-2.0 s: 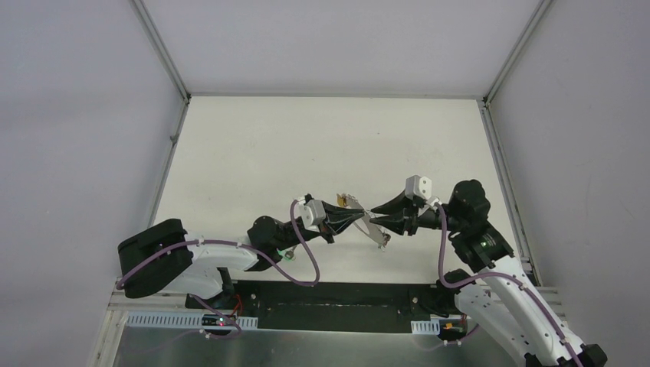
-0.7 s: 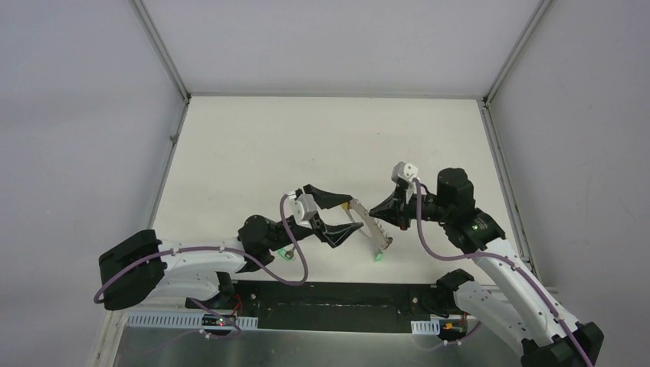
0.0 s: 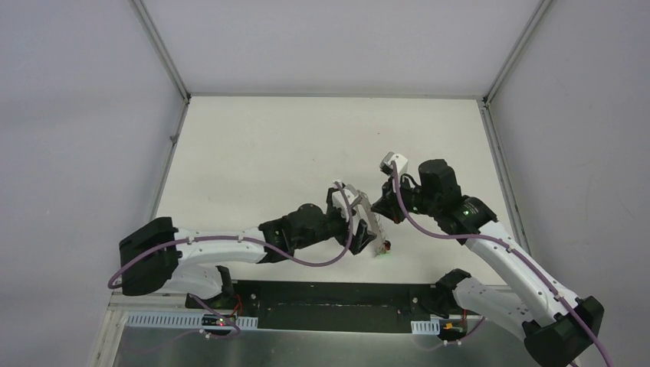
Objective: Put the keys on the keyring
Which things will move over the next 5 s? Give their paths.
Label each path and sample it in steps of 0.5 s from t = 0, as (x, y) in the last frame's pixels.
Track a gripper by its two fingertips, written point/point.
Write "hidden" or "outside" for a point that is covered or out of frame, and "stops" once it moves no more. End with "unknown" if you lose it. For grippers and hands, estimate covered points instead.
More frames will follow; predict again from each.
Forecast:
large keyring with tagged keys: (373, 223) (376, 218) (370, 211) (366, 212) (365, 216) (367, 222) (363, 230) (359, 237) stops
robot's left gripper: (358, 210)/(377, 233) (364, 205)/(387, 222) (365, 217)/(367, 219) (358, 221)/(358, 221) (354, 226)/(354, 226) (358, 224)/(363, 241) (356, 220)/(360, 233) (371, 222)/(372, 229) (370, 220)/(371, 227) (371, 224)/(372, 231) (373, 225)/(373, 225)
robot's right gripper: (372, 207)/(372, 207) (372, 197)/(372, 197) (374, 199)/(374, 199) (376, 203)/(376, 203) (376, 213)/(376, 213) (376, 223)/(376, 223) (374, 223)/(374, 223) (374, 226)/(374, 226) stops

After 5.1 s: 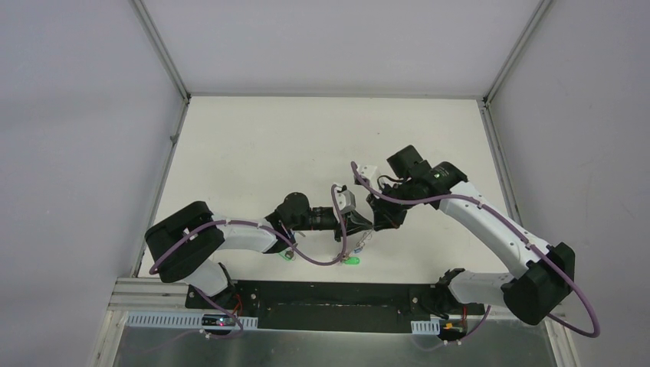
large keyring with tagged keys: (361, 236) (365, 235) (358, 225) (356, 221) (356, 223) (360, 227) (365, 235) stops
robot's left gripper: (373, 225)/(373, 225) (369, 221)/(369, 221) (360, 212)/(360, 212) (355, 210)/(355, 210) (355, 211)/(355, 211) (349, 209)/(352, 223) (359, 216)/(360, 231) (367, 224)/(368, 233) stops
robot's right gripper: (375, 228)/(375, 228) (372, 223)/(382, 205) (370, 217)/(375, 205) (361, 219)/(363, 208) (358, 213)/(358, 213) (361, 215)/(361, 215) (369, 226)/(369, 226) stops

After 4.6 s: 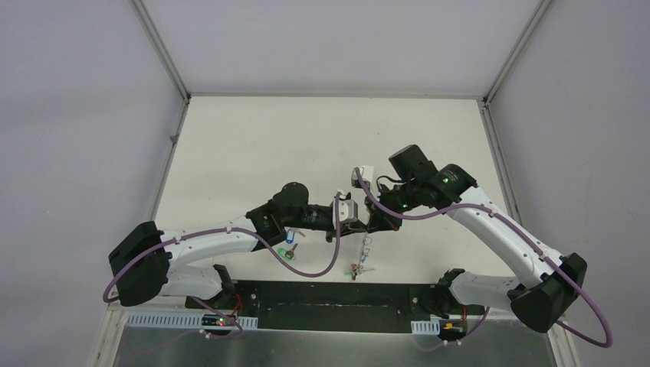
large keyring with tagged keys: (365, 239) (366, 239) (361, 235) (355, 229) (353, 224) (354, 224) (355, 227) (358, 230) (359, 234) stops
robot's left gripper: (368, 228)/(368, 229) (370, 229)/(370, 229) (362, 226)/(362, 226) (355, 219)/(355, 219) (355, 214)/(355, 214) (355, 215)/(355, 215) (349, 203)/(354, 225) (322, 191)/(335, 228) (320, 195)/(341, 216) (310, 208)/(337, 214) (284, 219)/(312, 220)
robot's right gripper: (368, 230)/(368, 230) (369, 230)/(369, 230) (369, 227)/(372, 215) (364, 225)/(368, 211) (360, 225)/(361, 215) (356, 219)/(357, 216) (357, 219)/(357, 219) (359, 222)/(359, 222) (361, 227)/(361, 227) stops

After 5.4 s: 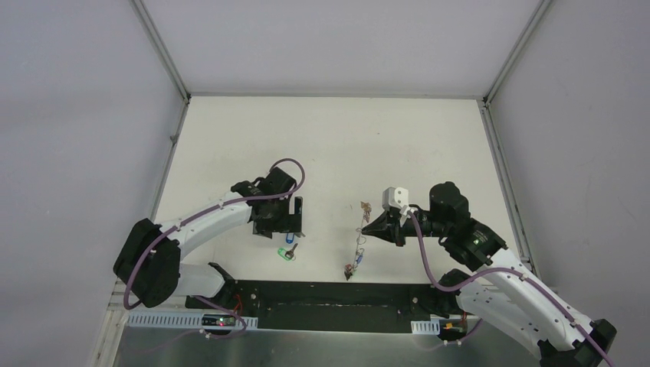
key with blue tag: (294, 234) (294, 234) (294, 234) (296, 233) (299, 228) (297, 220) (302, 207) (314, 218) (333, 228) (345, 229) (350, 229)
robot's left gripper: (274, 234)/(300, 234) (279, 235)/(299, 239) (284, 229)/(296, 233) (290, 227)/(294, 229) (294, 229)/(294, 229) (297, 214)/(297, 214) (302, 200)/(302, 200) (312, 212)/(312, 212) (334, 221)/(334, 221) (347, 223)/(347, 223) (351, 224)/(351, 224)

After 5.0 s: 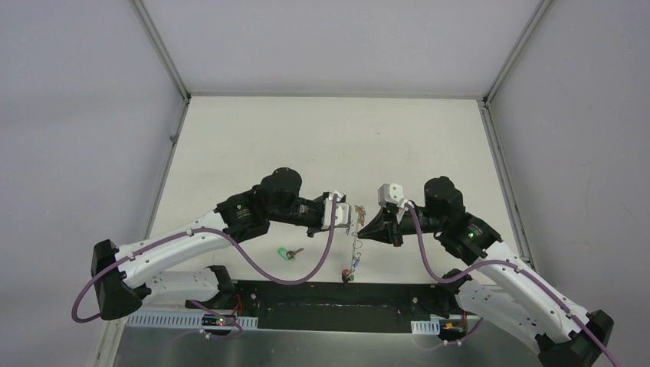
robot's left gripper: (351, 224)/(351, 224) (354, 231)/(354, 231) (353, 233)/(353, 233) (352, 235)/(352, 235) (352, 236)/(352, 236) (350, 230)/(347, 244) (344, 220)/(344, 242) (321, 198)/(331, 220) (326, 213)/(333, 232) (344, 218)/(345, 232) (353, 223)/(352, 234)

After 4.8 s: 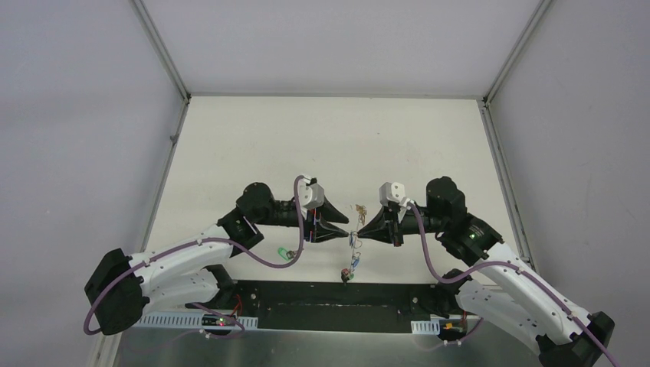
large keyring with tagged keys: (356, 240) (356, 240) (357, 240) (348, 236) (338, 229) (343, 232) (348, 235) (351, 238) (349, 242) (348, 246) (350, 248)
key with blue tag: (352, 239) (354, 240) (353, 240) (344, 237) (333, 231) (341, 232) (349, 233) (356, 244) (355, 243) (355, 246) (356, 248)
robot's left gripper: (349, 221)/(349, 232) (356, 228)/(356, 232) (357, 231)/(357, 231) (348, 224)/(348, 224) (343, 223)/(343, 223) (349, 227)/(349, 227) (360, 221)/(360, 221) (360, 224)/(360, 224) (359, 228)/(359, 228) (361, 234)/(361, 234) (361, 234)/(361, 234)
robot's right gripper: (357, 234)/(357, 234) (357, 233)/(357, 233) (358, 233)/(358, 232) (360, 235)/(362, 215) (358, 231)/(363, 208) (360, 228)/(371, 206) (365, 234)/(378, 217) (369, 234)/(377, 223) (360, 239)/(366, 229) (359, 234)/(362, 228) (358, 237)/(359, 234)

